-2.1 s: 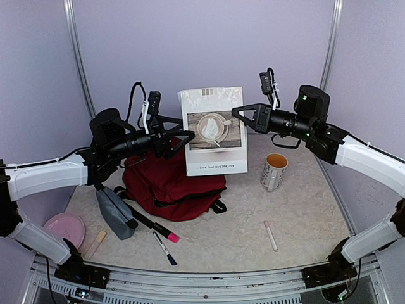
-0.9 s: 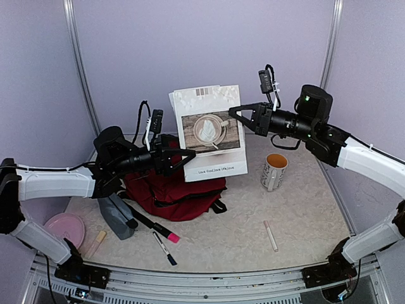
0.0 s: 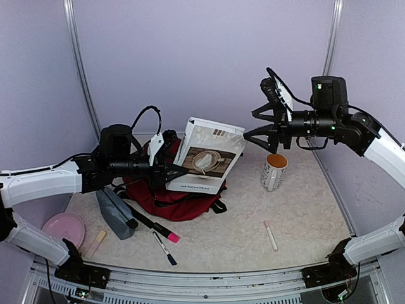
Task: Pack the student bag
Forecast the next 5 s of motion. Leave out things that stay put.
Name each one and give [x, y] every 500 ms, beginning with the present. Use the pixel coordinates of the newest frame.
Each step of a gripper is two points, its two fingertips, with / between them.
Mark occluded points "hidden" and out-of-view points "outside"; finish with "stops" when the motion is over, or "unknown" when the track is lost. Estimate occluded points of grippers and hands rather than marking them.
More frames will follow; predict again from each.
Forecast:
white book with coffee picture: [206, 157] [204, 168] [211, 173] [248, 152] [262, 142] [240, 165] [210, 172] [186, 165] [176, 166] [178, 169] [180, 171]
robot's left gripper: [185, 162]/[187, 170] [184, 169]/[186, 179] [183, 171]/[185, 186] [178, 164]/[187, 186] [198, 182]/[202, 193] [173, 128]/[174, 128] [176, 129]/[177, 129] [182, 143]/[183, 144] [187, 133]/[188, 134] [180, 135]/[181, 136] [177, 144]/[177, 144]
robot's right gripper: [243, 137]/[252, 115] [217, 170]/[216, 143] [216, 162]/[216, 162] [266, 149]/[266, 149] [287, 128]/[287, 128] [266, 158]/[266, 158] [226, 169]/[226, 169] [207, 147]/[207, 147] [182, 154]/[189, 164] [194, 162]/[210, 170] [213, 182]/[231, 184]

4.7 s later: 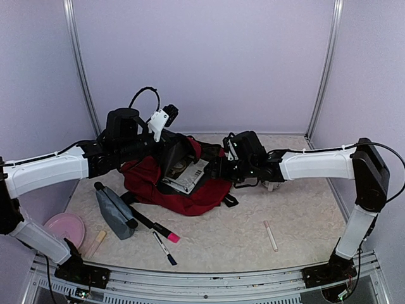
white book with coffee picture: [180, 170] [180, 171] [181, 172] [182, 173] [182, 173] [181, 173] [179, 174] [179, 174] [173, 176] stops
grey-blue pencil pouch: [116, 212] [116, 212] [116, 212] [116, 212] [117, 213] [122, 214] [161, 200] [217, 175] [185, 172] [169, 167] [166, 167]
robot's left gripper: [179, 138]/[180, 138] [176, 147]/[176, 148] [174, 147]/[175, 148] [167, 147]/[168, 147] [168, 147]/[169, 148] [167, 146]/[168, 147] [166, 145]/[166, 145] [168, 146]/[169, 146] [178, 148]/[179, 148] [180, 147]/[181, 148] [171, 142]/[171, 143]
robot's right gripper: [205, 170]/[222, 174] [215, 190]/[231, 191] [192, 188]/[206, 182] [117, 218]/[132, 201] [118, 224]/[132, 209] [132, 224]/[132, 224] [190, 198]/[190, 198] [231, 179]/[231, 179] [196, 171]/[196, 171] [174, 160]/[174, 160] [174, 159]/[184, 163]

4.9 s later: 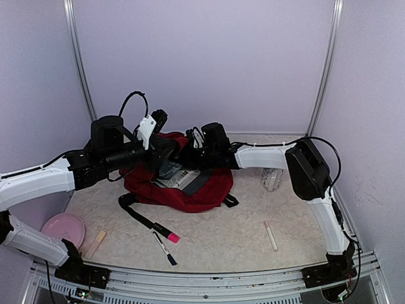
red backpack: [178, 173] [178, 175] [177, 174] [176, 173] [176, 172] [178, 172] [178, 172] [179, 172] [182, 176] [186, 180] [187, 181]
robot's left gripper: [175, 143]/[175, 144] [168, 143]/[169, 144] [172, 149]/[172, 149] [190, 159]/[190, 160] [193, 141]/[208, 163] [147, 173]/[160, 190] [142, 174]/[150, 196] [155, 176]/[155, 176] [175, 185]/[175, 186] [184, 190]/[184, 191] [188, 192]/[188, 193]
robot's right gripper: [171, 158]/[177, 162] [199, 140]/[214, 142] [221, 188]/[236, 188] [225, 176]/[225, 176] [230, 148]/[236, 149] [224, 152]/[232, 151] [207, 172]/[215, 171] [193, 190]/[198, 184] [191, 202]/[197, 190] [203, 191]/[219, 191] [204, 187]/[214, 190]

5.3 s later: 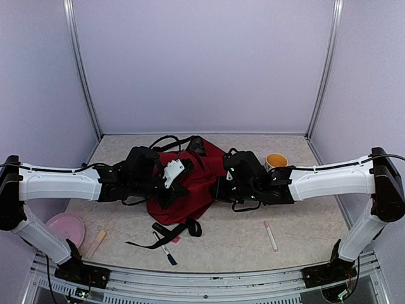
red backpack: [187, 181] [188, 180] [186, 180] [182, 183] [181, 184] [181, 185] [181, 186] [176, 190] [174, 193] [174, 194] [173, 196]
robot's left gripper: [187, 192]/[188, 193] [182, 189]/[182, 189] [166, 177]/[166, 177] [148, 165]/[157, 183] [185, 184]/[188, 207] [191, 189]/[191, 191] [178, 186]/[179, 188] [161, 181]/[161, 183] [191, 185]/[191, 212] [202, 195]/[202, 197] [181, 196]/[181, 198]
robot's right gripper: [211, 190]/[211, 190] [230, 187]/[230, 187] [236, 180]/[236, 180] [216, 183]/[216, 183] [205, 186]/[205, 186] [231, 182]/[231, 182] [246, 173]/[246, 173] [239, 173]/[239, 173] [215, 178]/[215, 178] [223, 178]/[223, 178] [237, 170]/[237, 170]

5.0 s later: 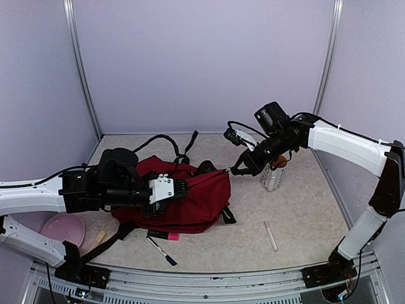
red backpack: [173, 196] [170, 195] [185, 179] [186, 184] [182, 194] [182, 195] [181, 194] [180, 193] [179, 201] stops
robot's left gripper: [183, 195]/[183, 197] [163, 179]/[163, 181] [163, 118]/[164, 120] [143, 155]/[147, 182] [172, 189]/[171, 218] [182, 206]/[182, 208] [161, 193]/[161, 195] [155, 197]/[156, 205] [195, 199]/[196, 229] [208, 214]/[213, 230] [202, 220]/[202, 221]
robot's right gripper: [235, 171]/[235, 171] [239, 166]/[239, 166] [239, 125]/[239, 125] [209, 192]/[209, 192] [197, 204]/[197, 204] [200, 204]/[200, 204] [232, 189]/[232, 189] [229, 187]/[229, 187] [223, 205]/[223, 205] [221, 201]/[221, 201] [226, 196]/[226, 196]

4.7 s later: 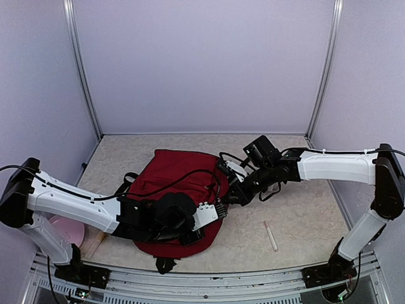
red backpack: [178, 203] [176, 202] [175, 203] [174, 204] [174, 204] [174, 204] [174, 204] [174, 204] [175, 206] [173, 190] [175, 196]
white marker with dark cap: [161, 251] [161, 251] [161, 251] [161, 251] [161, 251] [161, 251] [161, 251] [161, 251] [147, 251] stops
robot's left gripper: [207, 221]/[208, 223] [199, 218]/[200, 220] [201, 223]/[204, 240] [180, 181]/[191, 201] [168, 187]/[184, 204] [154, 184]/[171, 198] [138, 179]/[158, 185] [120, 201]/[142, 195] [135, 193]/[136, 193] [157, 150]/[162, 150] [150, 119]/[170, 121]
robot's right gripper: [224, 201]/[224, 201] [225, 196]/[225, 196] [227, 199]/[232, 195] [206, 180]/[212, 175] [210, 200]/[212, 198] [224, 202]/[224, 202] [224, 185]/[230, 182] [211, 155]/[223, 152] [222, 174]/[222, 174] [217, 200]/[217, 200] [221, 184]/[224, 182]

